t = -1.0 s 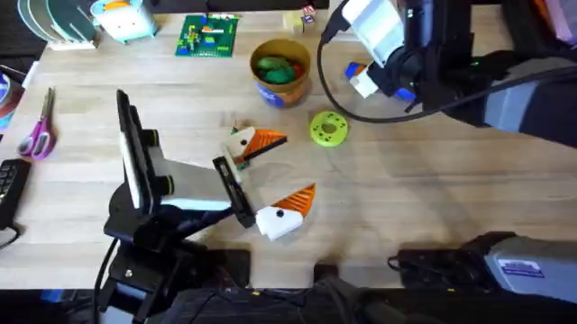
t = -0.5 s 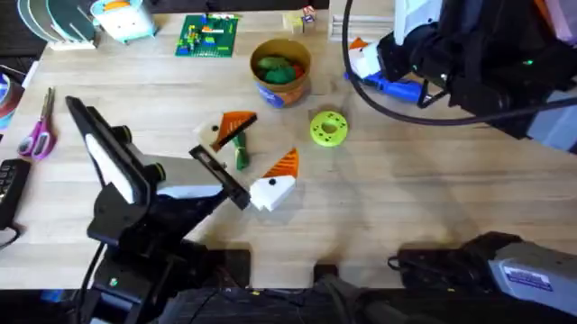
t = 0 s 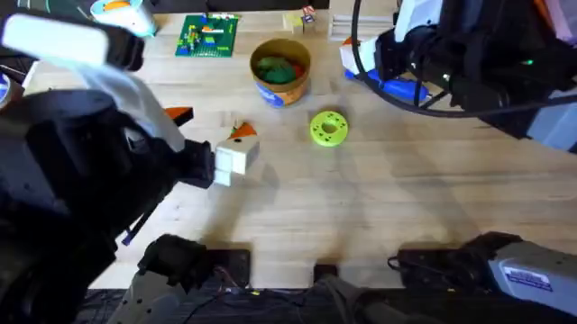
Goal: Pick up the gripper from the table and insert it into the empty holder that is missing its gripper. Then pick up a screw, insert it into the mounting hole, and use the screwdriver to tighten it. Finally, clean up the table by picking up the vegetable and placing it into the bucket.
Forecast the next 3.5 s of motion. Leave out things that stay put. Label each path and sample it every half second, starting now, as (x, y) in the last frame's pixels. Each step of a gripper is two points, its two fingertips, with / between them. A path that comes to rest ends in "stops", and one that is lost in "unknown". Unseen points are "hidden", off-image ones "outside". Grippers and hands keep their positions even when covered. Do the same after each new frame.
green toy vegetable: (240, 147) hidden (241, 148) (241, 126) (241, 90) (242, 54) (265, 59) (275, 68)
left gripper: (193, 111)/(246, 122) (206, 140)/(255, 147) (220, 145)/(253, 143) (228, 124)/(252, 121) (232, 87)/(252, 85) (236, 50)/(252, 49) (256, 54)/(270, 53) (250, 57)/(287, 52)
right gripper: (343, 43)/(376, 38) (343, 43)/(376, 38) (343, 43)/(376, 38) (338, 56)/(373, 45) (331, 78)/(368, 58) (324, 100)/(362, 70) stops

